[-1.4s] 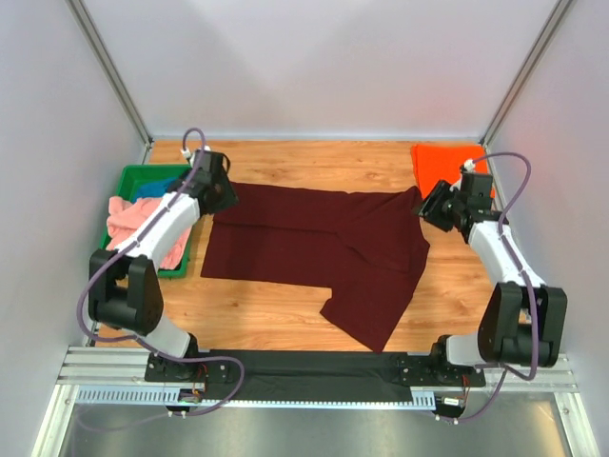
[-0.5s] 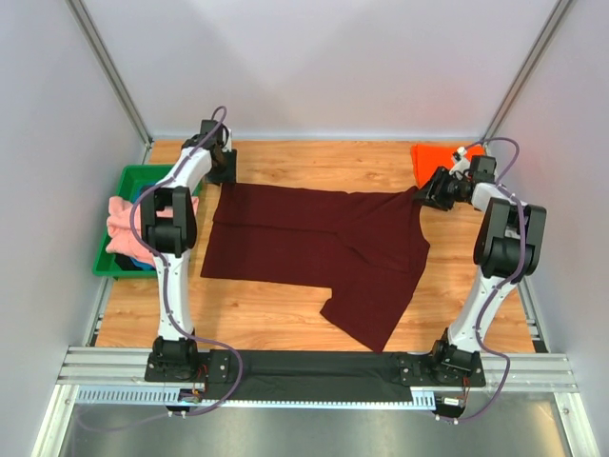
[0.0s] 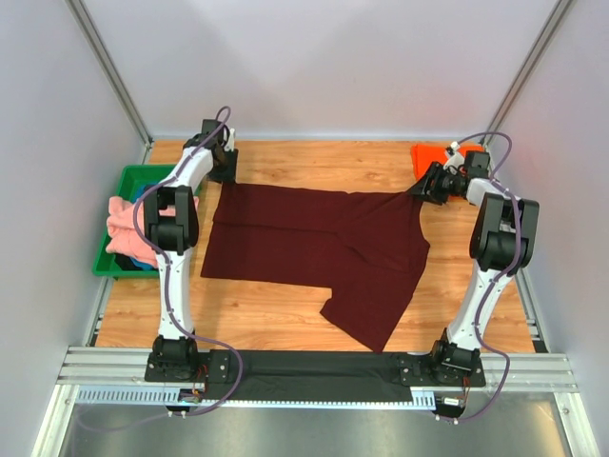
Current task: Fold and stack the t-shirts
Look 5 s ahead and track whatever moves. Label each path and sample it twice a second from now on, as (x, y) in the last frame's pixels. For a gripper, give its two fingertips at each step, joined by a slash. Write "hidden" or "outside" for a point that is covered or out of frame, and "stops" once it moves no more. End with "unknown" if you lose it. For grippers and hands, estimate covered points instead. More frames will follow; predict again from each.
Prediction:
robot's left gripper: (223, 182)/(233, 183) (230, 183)/(230, 183) (227, 182)/(227, 182) (226, 181)/(226, 181) (227, 177)/(227, 177) (221, 166)/(232, 164) (258, 168)/(268, 164) (234, 185)/(245, 179) stops
robot's right gripper: (409, 191)/(417, 196) (412, 195)/(412, 195) (419, 201)/(419, 201) (421, 207)/(421, 207) (420, 211)/(420, 211) (423, 211)/(430, 215) (345, 241)/(353, 239) (341, 242)/(344, 240) (349, 240)/(354, 237) (351, 239)/(353, 238) (343, 237)/(343, 237)

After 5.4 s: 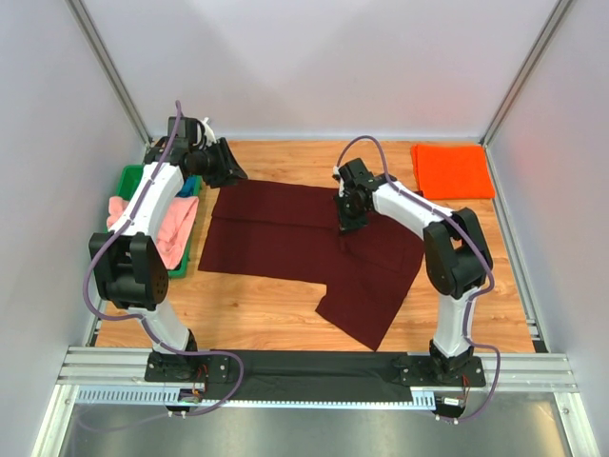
robot's left gripper: (237, 182)/(247, 177) (286, 212)/(298, 210) (327, 244)/(339, 243) (336, 246)/(348, 246) (339, 245)/(348, 247) (345, 247)/(345, 247) (343, 250)/(343, 250) (341, 252)/(341, 252) (340, 254)/(340, 254) (338, 252)/(338, 252) (339, 246)/(346, 246)
robot's right gripper: (341, 234)/(341, 234) (348, 228)/(357, 229) (398, 258)/(406, 262) (399, 262)/(401, 263) (398, 261)/(402, 263) (397, 260)/(403, 263) (395, 257)/(401, 259) (396, 260)/(401, 262) (400, 261)/(400, 261) (403, 256)/(403, 256) (404, 255)/(404, 255)

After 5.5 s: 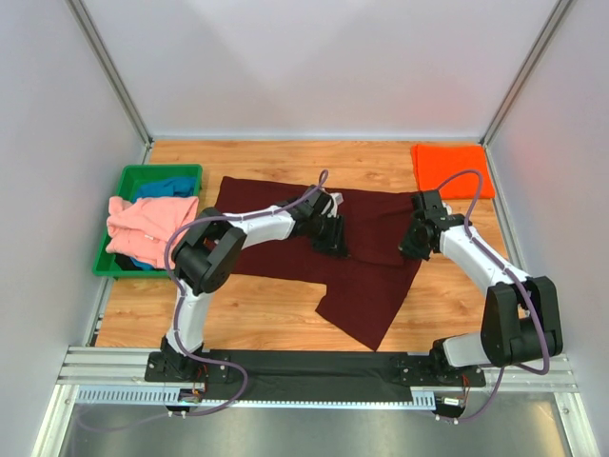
robot's left gripper: (338, 255)/(347, 255) (343, 252)/(343, 252) (338, 252)/(338, 252) (325, 250)/(334, 250) (269, 200)/(277, 197) (257, 194)/(266, 190) (253, 192)/(262, 189) (253, 184)/(263, 179) (223, 195)/(237, 188) (215, 216)/(235, 206) (221, 221)/(236, 212)
robot's right gripper: (403, 254)/(403, 254) (403, 255)/(403, 255) (405, 259)/(405, 259) (405, 255)/(413, 260) (420, 213)/(427, 218) (413, 199)/(419, 204) (422, 200)/(422, 200) (424, 199)/(433, 206) (375, 287)/(389, 289) (359, 343)/(374, 338) (362, 339)/(369, 336)

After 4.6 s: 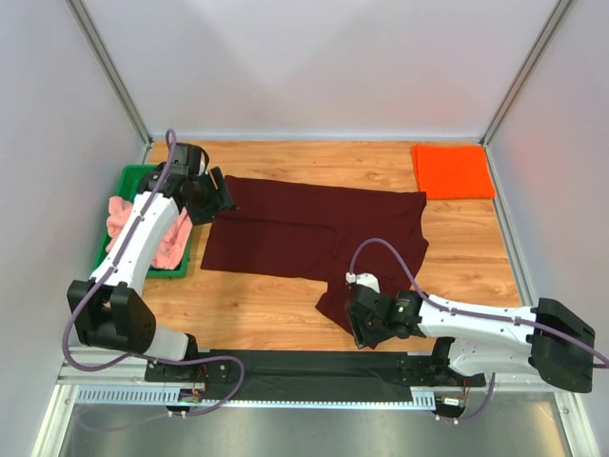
maroon t-shirt: (327, 243) (327, 242) (326, 239) (325, 237) (325, 237) (324, 237) (324, 237) (324, 237) (323, 233) (322, 225) (322, 224)
robot's left gripper: (215, 219)/(235, 209) (220, 222)/(236, 216) (207, 248)/(224, 247) (219, 256)/(229, 247) (212, 260)/(217, 249) (211, 267)/(215, 256) (212, 268)/(216, 258) (215, 267)/(216, 265) (214, 247)/(214, 247) (218, 228)/(218, 228) (220, 225)/(220, 225)
robot's right gripper: (357, 342)/(371, 337) (367, 337)/(368, 337) (376, 308)/(376, 308) (382, 297)/(382, 297) (379, 293)/(379, 293) (373, 296)/(373, 296) (375, 296)/(375, 296) (383, 294)/(383, 294) (398, 267)/(398, 267) (404, 237)/(404, 237) (400, 229)/(400, 229)

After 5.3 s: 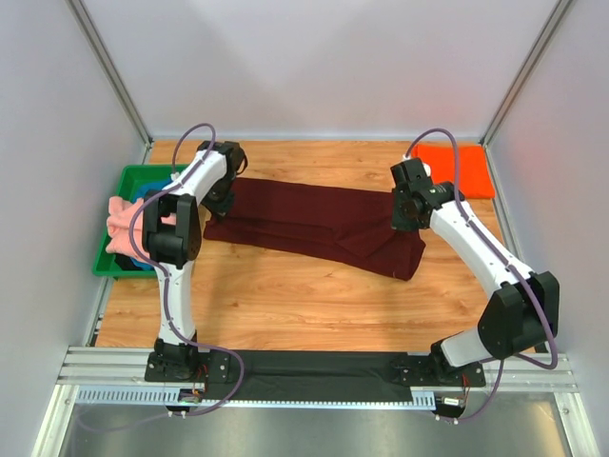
robot's right gripper: (401, 228)/(401, 228) (392, 225)/(392, 225) (392, 225)/(392, 225) (393, 223)/(393, 223) (392, 223)/(392, 223) (392, 223)/(392, 223) (396, 219)/(396, 219) (398, 217)/(398, 217) (400, 213)/(400, 213) (401, 205)/(401, 205) (397, 204)/(397, 204)

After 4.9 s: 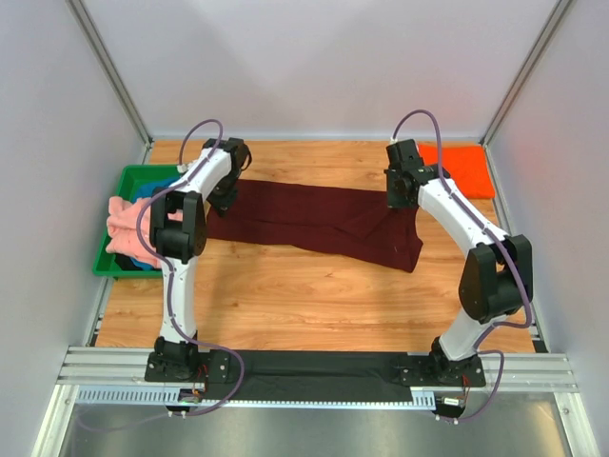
maroon t-shirt: (321, 220) (320, 220) (319, 220) (319, 220) (319, 220) (328, 226) (337, 231) stops
robot's left gripper: (220, 215)/(221, 214) (214, 210)/(220, 206) (220, 229)/(236, 224) (227, 242)/(244, 238) (231, 242)/(247, 238) (230, 245)/(244, 242) (228, 252)/(241, 248) (230, 248)/(230, 248) (219, 248)/(230, 245) (232, 224)/(244, 221) (236, 214)/(249, 212)
robot's right gripper: (398, 204)/(398, 204) (388, 200)/(389, 200) (393, 199)/(401, 200) (398, 244)/(412, 250) (404, 258)/(415, 267) (423, 272)/(423, 272) (440, 280)/(440, 280) (444, 280)/(444, 280) (444, 272)/(450, 277) (393, 236)/(408, 247) (379, 239)/(395, 251)

